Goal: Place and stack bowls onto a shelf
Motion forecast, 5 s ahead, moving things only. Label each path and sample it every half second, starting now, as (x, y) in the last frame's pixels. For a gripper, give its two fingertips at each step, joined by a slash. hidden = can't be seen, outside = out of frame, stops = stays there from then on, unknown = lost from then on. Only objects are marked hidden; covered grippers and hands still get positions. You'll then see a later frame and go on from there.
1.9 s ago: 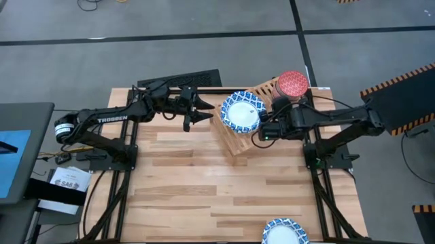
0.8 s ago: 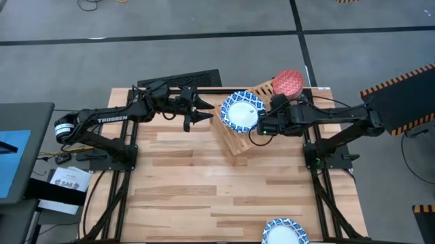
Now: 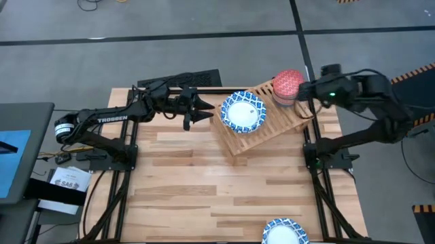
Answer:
robot's left gripper: (215, 107)/(214, 113) (215, 109)/(215, 114) (218, 114)/(218, 119) (219, 119)/(218, 123) (218, 118)/(218, 123) (218, 117)/(218, 122) stops
robot's right gripper: (303, 83)/(304, 83) (309, 88)/(309, 87) (309, 88)/(309, 88) (303, 81)/(304, 81) (307, 76)/(307, 76) (300, 80)/(301, 80) (303, 80)/(303, 80) (300, 82)/(300, 82) (305, 85)/(306, 85) (300, 99)/(301, 99) (297, 96)/(297, 96)

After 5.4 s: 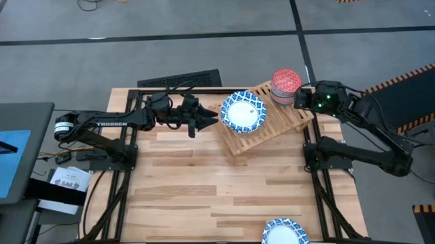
robot's left gripper: (218, 114)/(218, 119) (218, 114)/(218, 119) (218, 114)/(218, 119) (218, 114)/(218, 120) (218, 114)/(218, 120) (218, 114)/(218, 119) (218, 110)/(216, 116) (218, 110)/(216, 116) (214, 107)/(212, 113) (191, 99)/(191, 105) (190, 120)/(190, 120)
robot's right gripper: (296, 96)/(296, 96) (295, 95)/(295, 95) (293, 93)/(293, 93) (291, 96)/(291, 96) (290, 98)/(290, 98) (279, 81)/(280, 81) (280, 68)/(280, 68) (276, 70)/(277, 70) (286, 68)/(286, 68) (282, 91)/(282, 91) (270, 116)/(270, 116)

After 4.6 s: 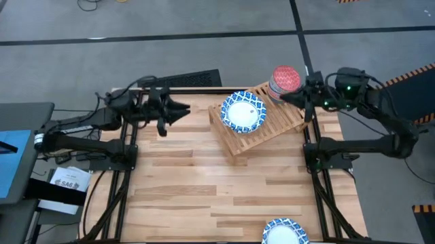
robot's left gripper: (190, 105)/(190, 109) (188, 118)/(188, 118) (184, 129)/(184, 129) (169, 134)/(169, 134) (164, 135)/(164, 135) (166, 135)/(166, 135) (172, 143)/(172, 143) stops
robot's right gripper: (279, 97)/(279, 96) (270, 119)/(270, 119) (266, 127)/(266, 127) (265, 126)/(265, 126) (267, 126)/(267, 126) (279, 137)/(279, 136) (287, 138)/(287, 138) (280, 146)/(280, 146) (277, 150)/(277, 149) (275, 152)/(275, 151) (283, 164)/(283, 164)

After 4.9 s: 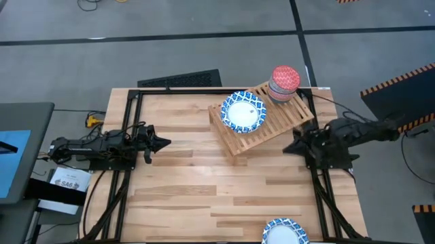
blue and white patterned bowl: (285, 238) (285, 238) (285, 238) (285, 239) (269, 226) (241, 161) (246, 113) (246, 104) (247, 109) (246, 111) (242, 111)
robot's right gripper: (282, 150)/(282, 150) (293, 205)/(293, 204) (293, 225)/(295, 220) (292, 233)/(297, 224) (286, 229)/(286, 228) (265, 167)/(265, 167) (263, 109)/(263, 109) (260, 108)/(261, 108) (261, 109)/(264, 108) (260, 117)/(266, 116) (262, 119)/(268, 116)

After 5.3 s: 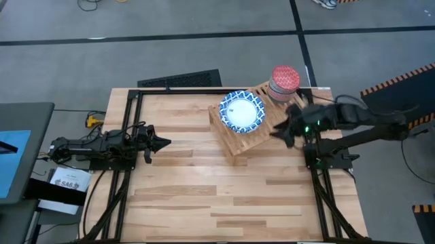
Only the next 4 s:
robot's right gripper: (269, 133)/(273, 126) (270, 153)/(270, 150) (273, 150)/(273, 150) (274, 154)/(274, 153) stops

